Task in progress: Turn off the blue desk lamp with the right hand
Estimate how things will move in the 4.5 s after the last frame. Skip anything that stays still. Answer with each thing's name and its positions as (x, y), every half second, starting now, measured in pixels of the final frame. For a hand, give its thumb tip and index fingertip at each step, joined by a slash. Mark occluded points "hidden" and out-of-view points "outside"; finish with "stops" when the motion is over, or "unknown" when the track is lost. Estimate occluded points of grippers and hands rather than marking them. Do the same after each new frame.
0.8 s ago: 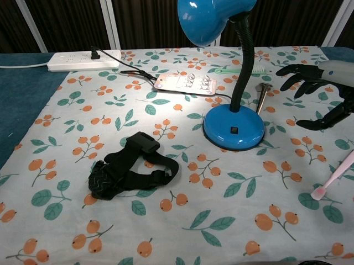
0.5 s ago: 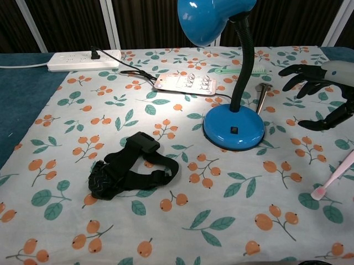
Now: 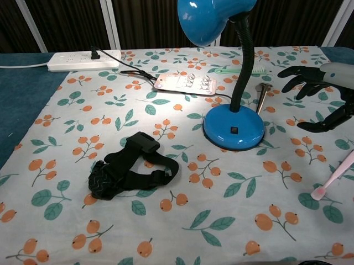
right robot hand: (298, 125)/(278, 76) (290, 129)/(270, 79) (277, 139)/(253, 103) (265, 147)/(239, 122) (258, 152)/(233, 129) (258, 154)/(232, 131) (256, 153)/(232, 130) (258, 144)/(235, 121) (286, 115)/(266, 79) (324, 87)/(308, 35)

